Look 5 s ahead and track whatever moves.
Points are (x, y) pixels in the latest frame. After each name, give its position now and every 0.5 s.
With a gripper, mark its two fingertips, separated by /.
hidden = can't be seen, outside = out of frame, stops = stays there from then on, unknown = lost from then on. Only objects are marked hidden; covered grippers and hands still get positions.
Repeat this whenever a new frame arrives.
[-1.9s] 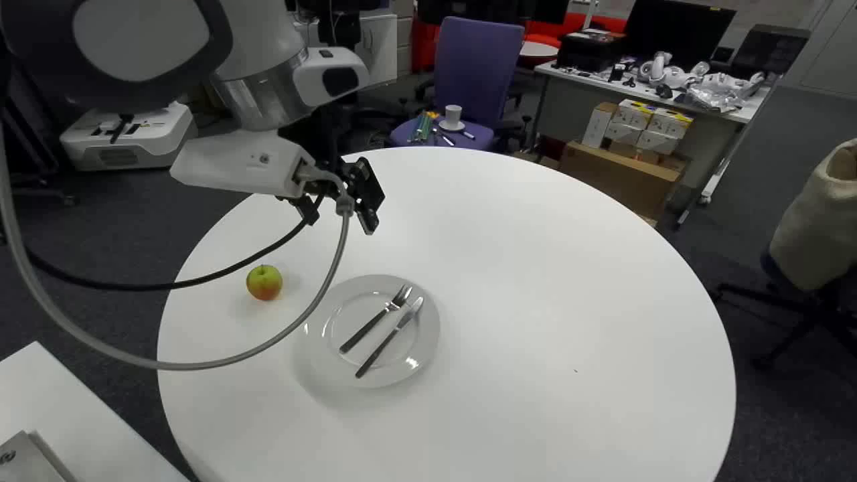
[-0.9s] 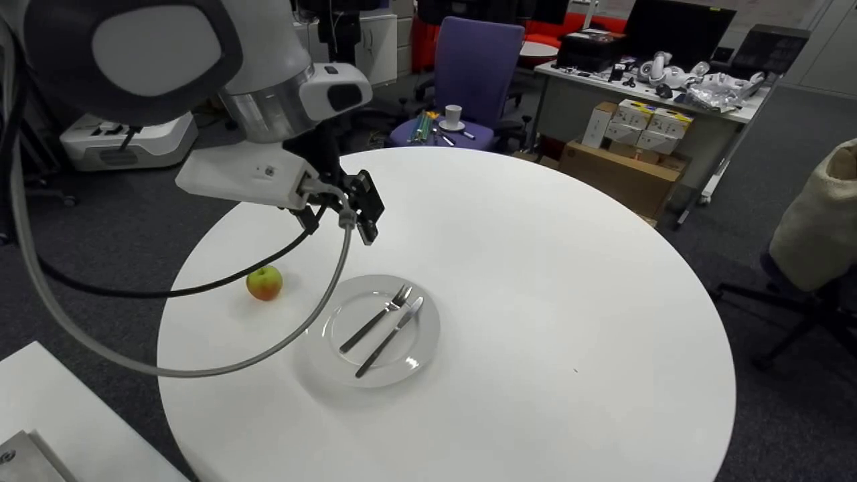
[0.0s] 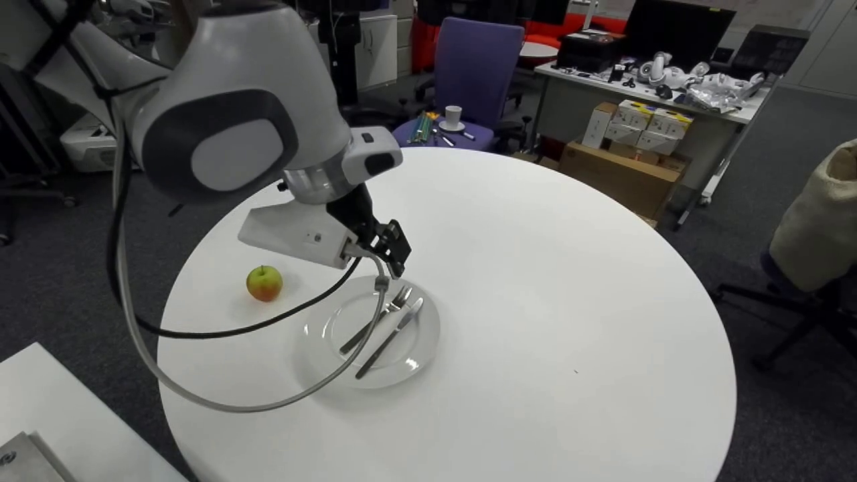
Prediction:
gripper: (398, 273)/(350, 262) (396, 284)/(357, 260) (397, 283)/(358, 259) (390, 301)/(354, 274) (391, 323)/(359, 294) (397, 327)/(367, 299) (399, 322)/(368, 294) (390, 318)/(362, 294) (383, 324)/(358, 301) (381, 329)/(356, 307) (379, 330)/(359, 311)

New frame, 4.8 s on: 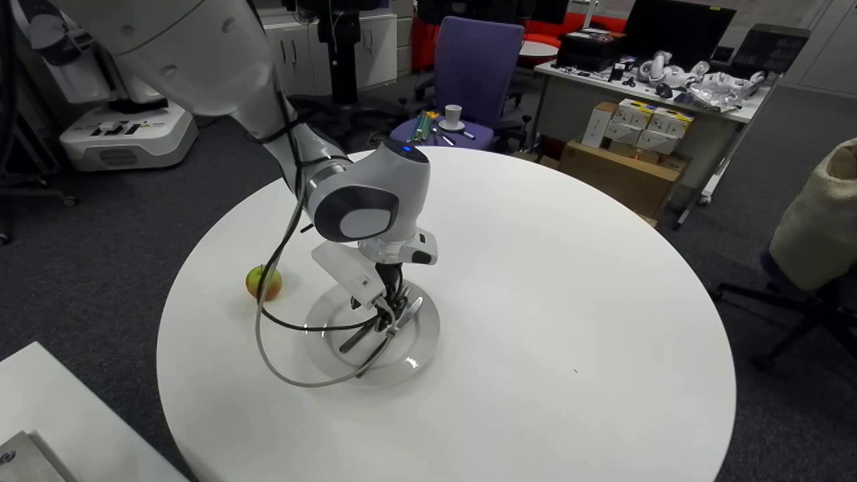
metal fork: (376, 319) (376, 319) (376, 319) (376, 319) (376, 319) (377, 318) (378, 318) (379, 317) (378, 309) (375, 297) (367, 284)
gripper: (380, 330)/(357, 309) (380, 331)/(360, 312) (377, 330)/(366, 319) (378, 331)/(366, 319) (378, 331)/(367, 321) (376, 330)/(370, 324) (375, 330)/(371, 326) (377, 329)/(372, 325) (377, 320)/(372, 316) (374, 304)/(369, 301) (368, 294)/(363, 291)

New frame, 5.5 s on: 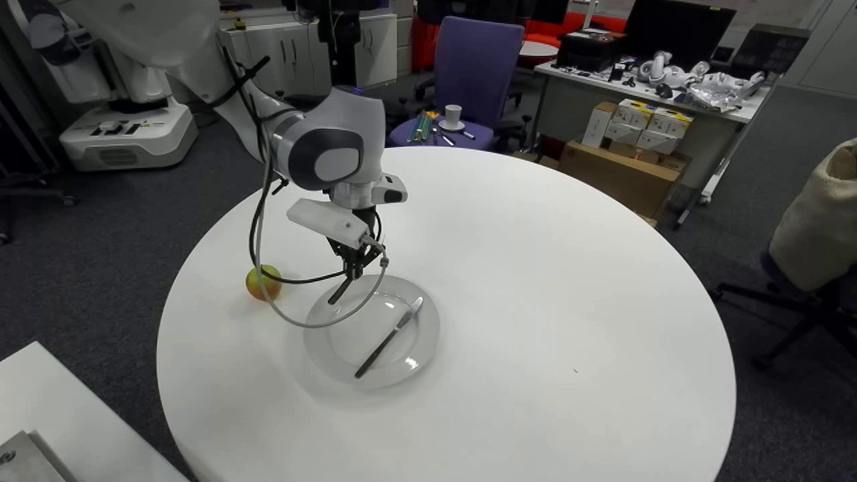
metal fork: (358, 272) (344, 266) (333, 262) (326, 264) (323, 270) (319, 276) (317, 282) (319, 286) (319, 289) stops
gripper: (357, 278)/(351, 276) (342, 271)/(336, 269) (332, 268)/(327, 266) (327, 269)/(322, 267) (323, 275)/(318, 272) (315, 286)/(310, 283) (314, 289)/(310, 286) (317, 293)/(312, 291) (316, 297)/(311, 295) stops

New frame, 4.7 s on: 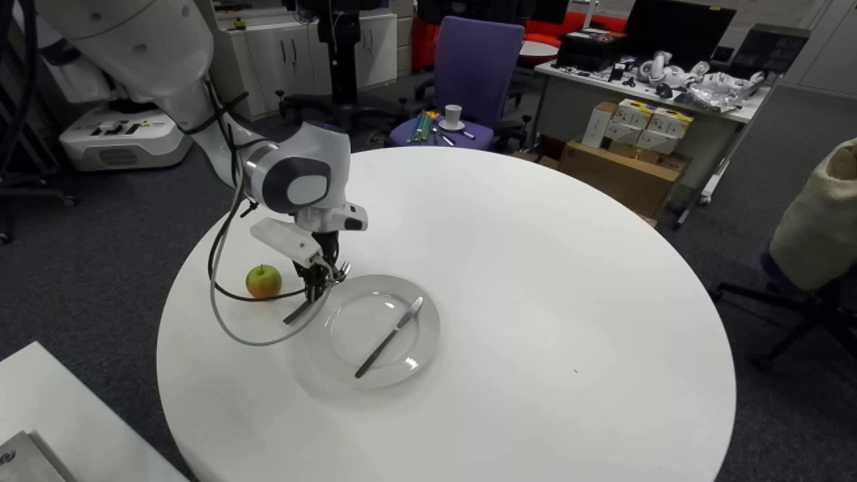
gripper: (316, 301)/(312, 298) (320, 302)/(309, 296) (320, 299)/(311, 294) (322, 294)/(314, 289) (335, 290)/(327, 285) (356, 301)/(348, 296) (382, 329)/(372, 323) (391, 342)/(378, 334) (394, 345)/(381, 338) stops

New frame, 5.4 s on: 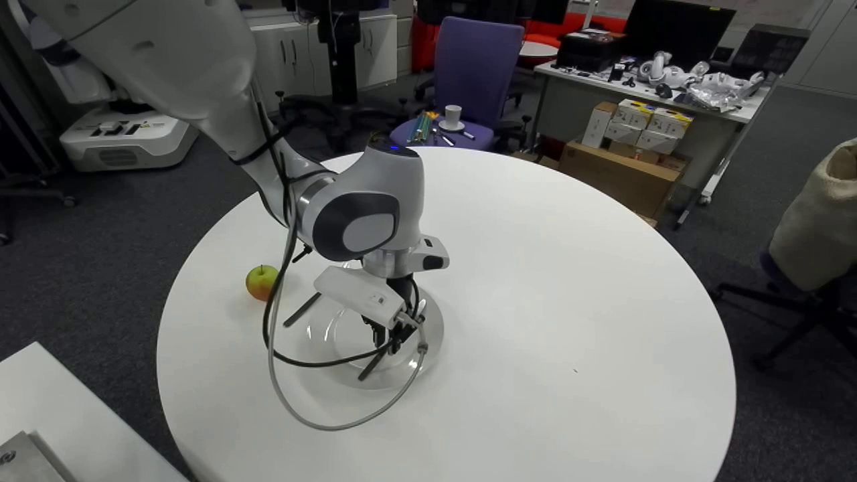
metal table knife: (394, 339) (394, 339) (392, 339) (398, 340) (404, 342) (417, 347) (428, 354) (438, 365) (443, 372) stops
gripper: (394, 352)/(381, 345) (391, 354)/(379, 347) (387, 357)/(379, 352) (386, 356)/(381, 353) (396, 361)/(391, 357) (407, 366)/(402, 362) (421, 372)/(416, 369) (430, 387)/(425, 383) (434, 398)/(428, 394) stops

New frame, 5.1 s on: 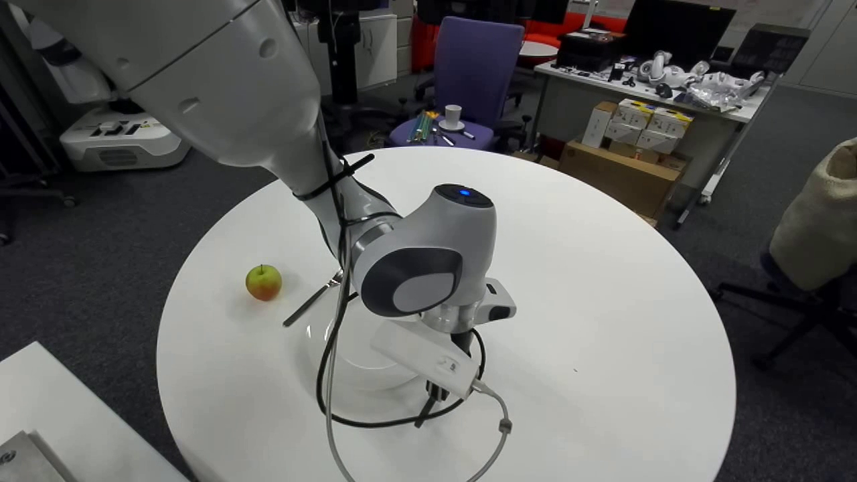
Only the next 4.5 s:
metal table knife: (446, 379) (445, 376) (444, 374) (443, 372) (443, 370) (443, 367) stops
gripper: (440, 398)/(435, 395) (443, 393)/(437, 390) (438, 388)/(432, 385) (436, 389)/(431, 387) (437, 388)/(431, 385) (438, 385)/(432, 382) (437, 379)/(431, 376) stops

